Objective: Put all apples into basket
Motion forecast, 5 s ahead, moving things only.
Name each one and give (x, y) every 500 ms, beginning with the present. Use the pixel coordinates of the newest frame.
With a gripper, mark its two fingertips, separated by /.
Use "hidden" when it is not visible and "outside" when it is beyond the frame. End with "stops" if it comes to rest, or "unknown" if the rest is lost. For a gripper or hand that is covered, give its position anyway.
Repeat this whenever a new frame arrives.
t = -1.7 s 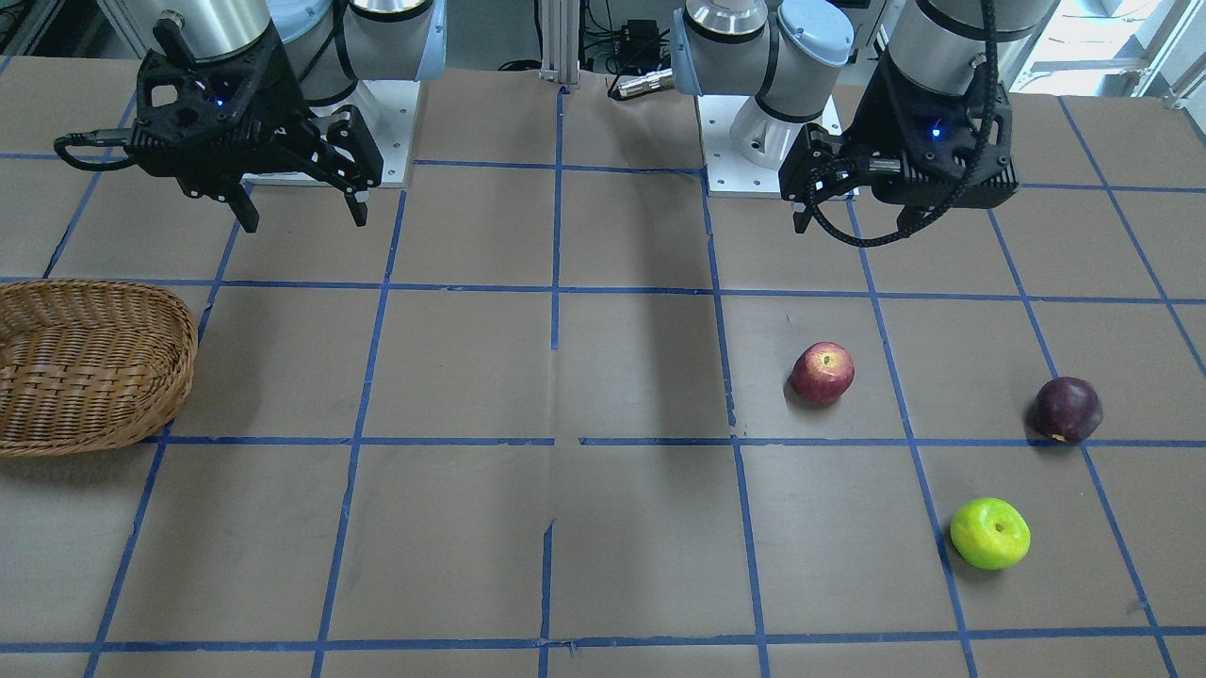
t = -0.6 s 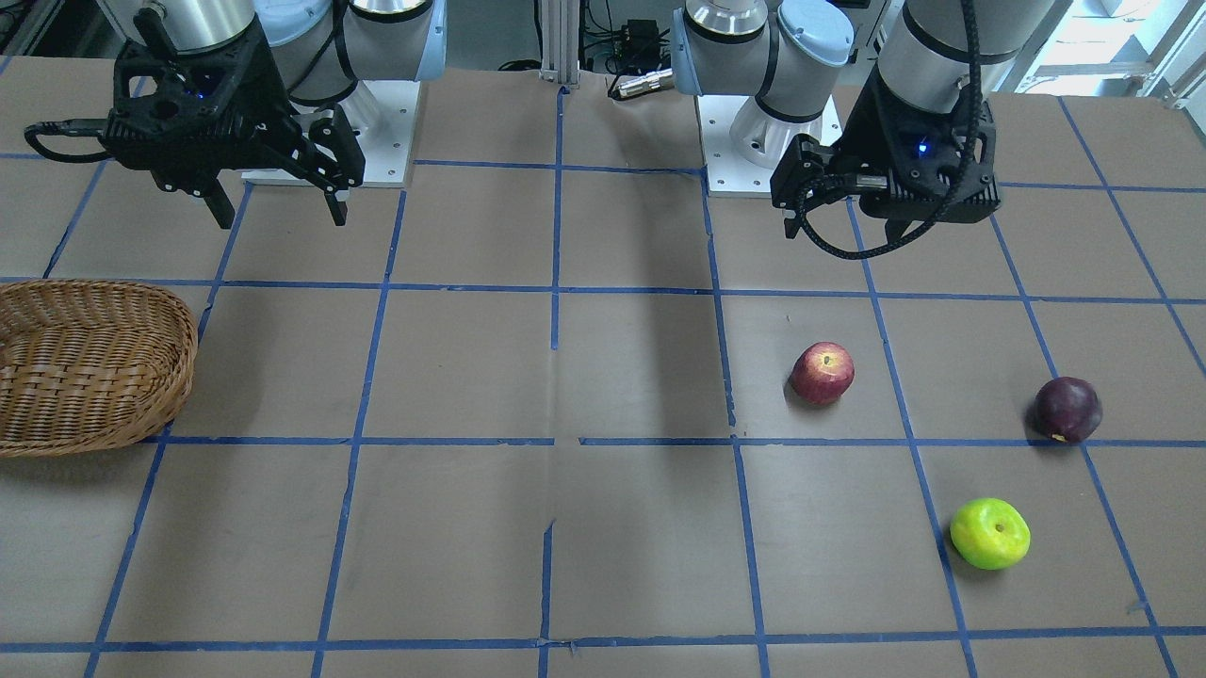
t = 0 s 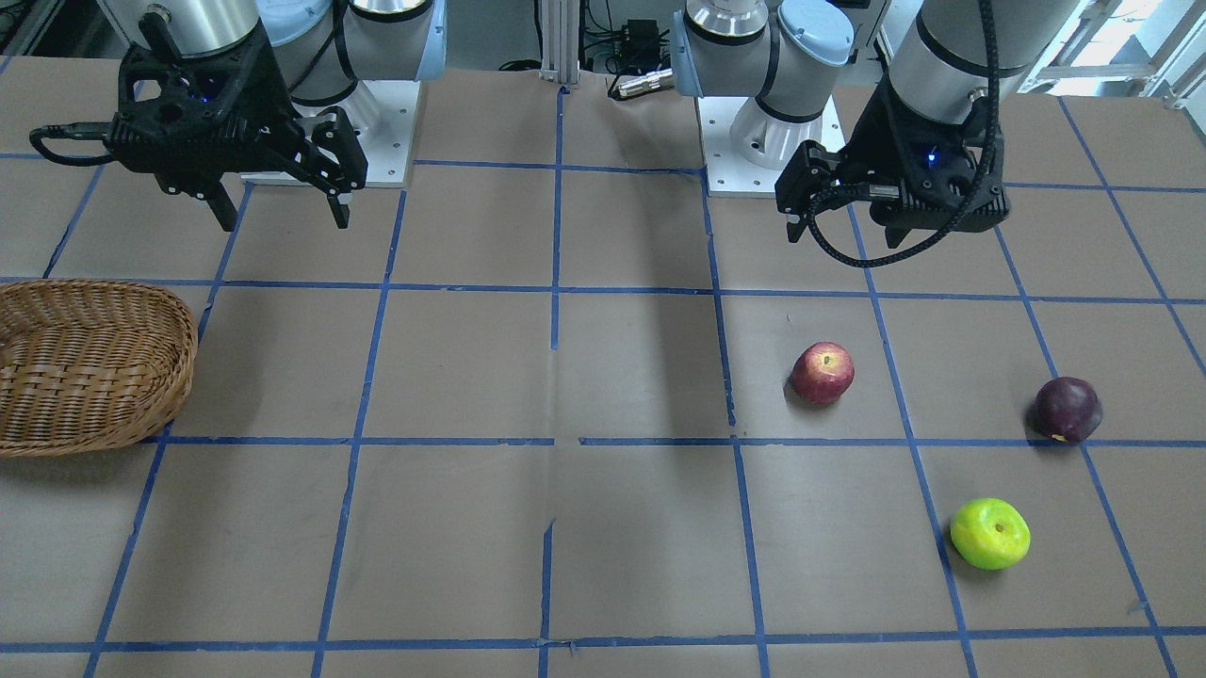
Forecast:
red apple: (822, 373) (822, 373) (822, 373) (822, 373) (825, 372) (816, 365) (677, 375) (560, 386) (552, 392) (545, 399) (545, 399)
robot's left gripper: (883, 242)/(793, 237) (890, 260)/(804, 256) (881, 338)/(809, 340) (871, 376)/(808, 375) (854, 378)/(797, 379) (839, 372)/(788, 372) (694, 381)/(639, 377) (583, 394)/(529, 390) (584, 413)/(519, 409) (738, 420)/(669, 416) (971, 415)/(895, 402)
robot's right gripper: (341, 222)/(239, 224) (342, 222)/(240, 225) (342, 222)/(240, 225) (342, 222)/(240, 225) (342, 222)/(240, 225) (342, 222)/(240, 225) (342, 222)/(240, 225) (342, 223)/(240, 225) (342, 223)/(240, 225) (387, 259)/(293, 259) (527, 352)/(450, 347)

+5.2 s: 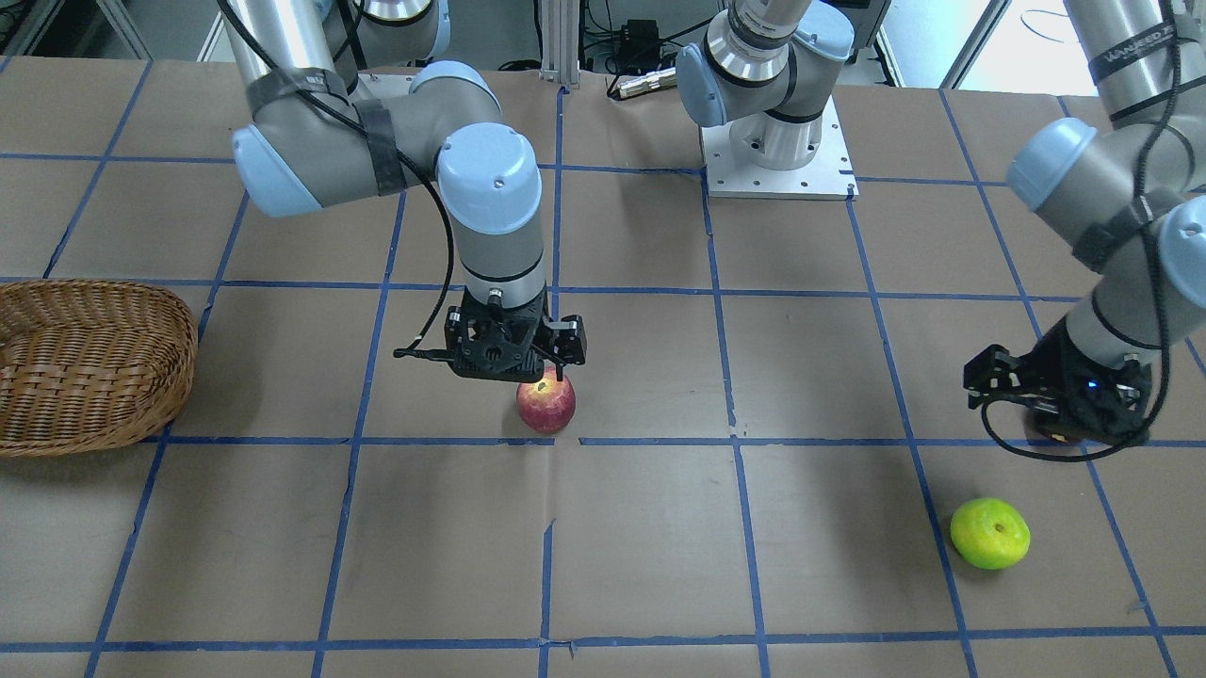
red apple: (545, 399) (542, 401) (523, 404) (442, 404) (246, 385) (50, 367) (22, 376) (8, 387) (0, 394) stops
dark purple apple: (1065, 409) (1065, 409) (1065, 409) (1065, 409) (1069, 411) (1072, 412) (913, 429) (739, 447) (631, 458) hidden hidden
robot's left gripper: (1049, 423)/(972, 404) (1118, 448)/(1041, 424) (1121, 435)/(1052, 414) (1098, 430)/(1037, 411) (1083, 419)/(1027, 400) (1092, 422)/(1036, 401) (984, 437)/(919, 416) (791, 454)/(721, 444) (624, 455)/(559, 455) (580, 464)/(515, 468) (606, 457)/(534, 463)
robot's right gripper: (557, 373)/(486, 367) (572, 396)/(506, 391) (566, 402)/(512, 399) (473, 397)/(411, 397) (250, 374)/(181, 373) (73, 357)/(4, 362) outside outside (36, 350)/outside (181, 359)/(97, 367) (318, 364)/(241, 361)

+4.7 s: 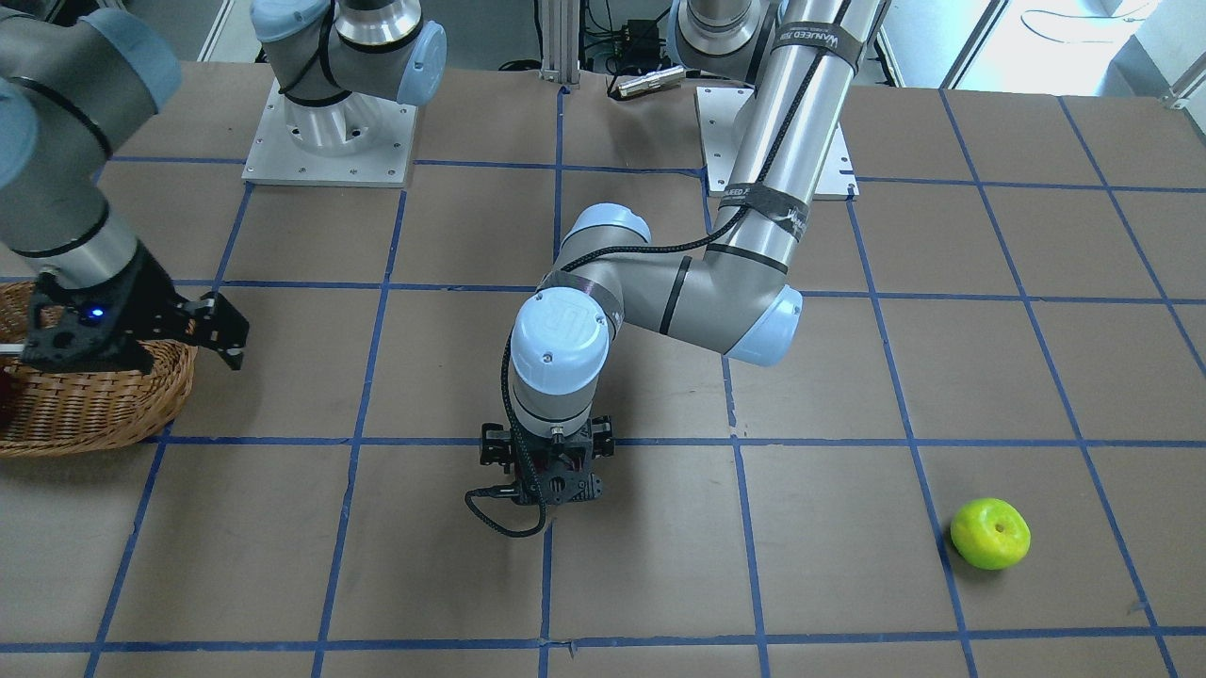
dark purple apple: hidden hidden (531, 480) (537, 481) (541, 482) (513, 474) (485, 465) (369, 442) (166, 402) (15, 373) (21, 375)
green apple: (989, 533) (989, 533) (989, 533) (989, 533) (989, 533) (989, 533) (989, 533) (985, 529) (975, 522) (929, 507) (768, 473)
robot's left gripper: (580, 462)/(512, 467) (639, 455)/(565, 461) (848, 464)/(771, 465) (1042, 512)/(963, 501) (1062, 575)/(985, 562) (1029, 570)/(958, 559) (1026, 552)/(957, 544) (1008, 530)/(942, 525) (1017, 528)/(954, 522) (943, 511)/(876, 502) (710, 455)/(642, 452)
robot's right gripper: (231, 362)/(149, 367) (343, 365)/(268, 358) (468, 395)/(393, 388) (542, 448)/(468, 444) (570, 465)/(499, 464) (580, 468)/(514, 469) (565, 463)/(503, 464) (382, 434)/(310, 427) (146, 390)/(71, 385) (42, 370)/outside (43, 364)/outside

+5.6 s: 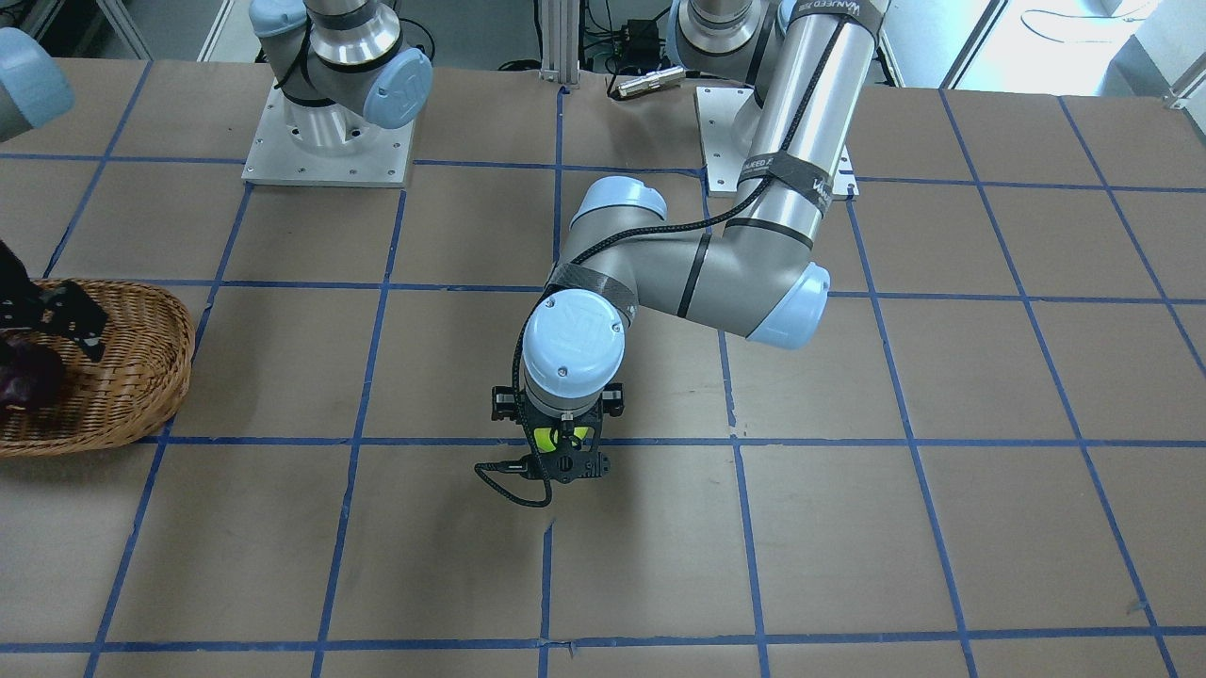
green apple: (560, 428) (551, 441) (545, 450) (545, 450) (545, 450) (539, 453) (526, 460) (405, 437) (256, 406) (106, 375) (70, 368)
robot's left gripper: (586, 415)/(522, 418) (576, 434)/(508, 440) (662, 430)/(587, 432) (783, 364)/(699, 359) (856, 262)/(764, 260) (882, 251)/(790, 251) stops
robot's right gripper: (102, 356)/(19, 359) (272, 361)/(195, 359) (378, 365)/(305, 357) (508, 393)/(438, 381) (567, 428)/(499, 413) (574, 451)/(507, 437) (565, 456)/(503, 446) (442, 441)/(370, 436) (246, 389)/(169, 395) (113, 359)/(36, 365) (97, 359)/(21, 364)

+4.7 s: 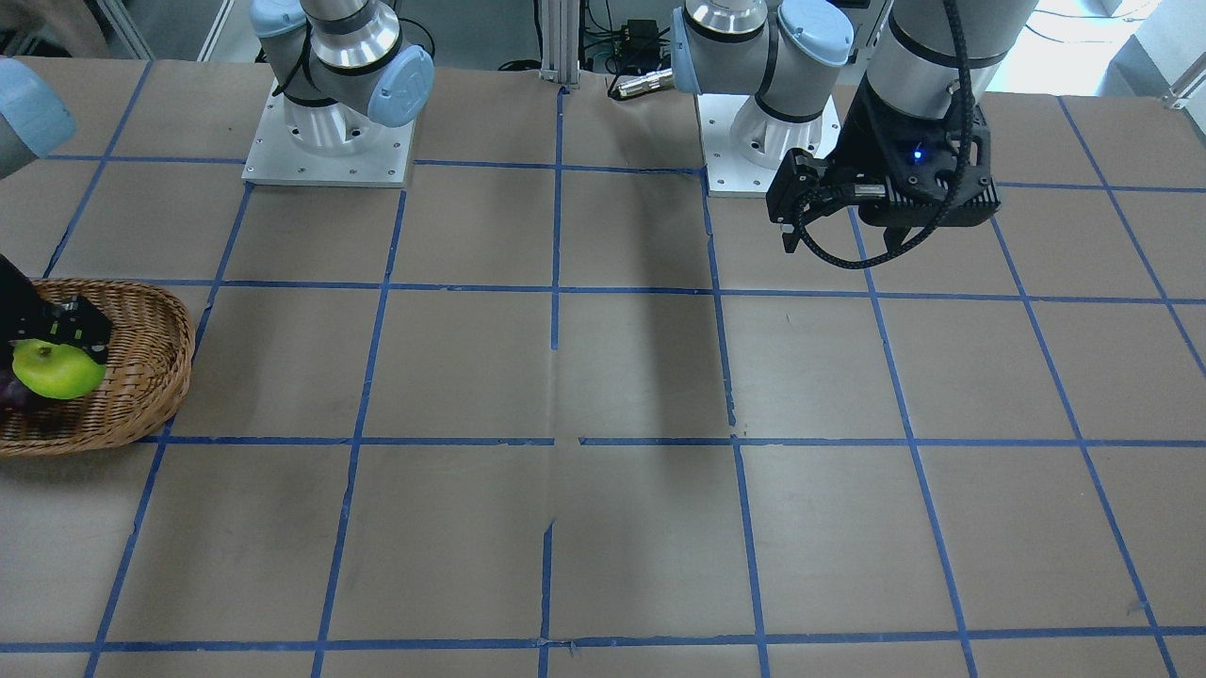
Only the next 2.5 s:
green apple: (58, 365) (75, 370) (87, 373) stops
robot's right gripper: (102, 358)/(27, 364) (97, 357)/(20, 363) (78, 344)/outside (4, 260)/outside (62, 226)/outside (274, 233)/(176, 223)

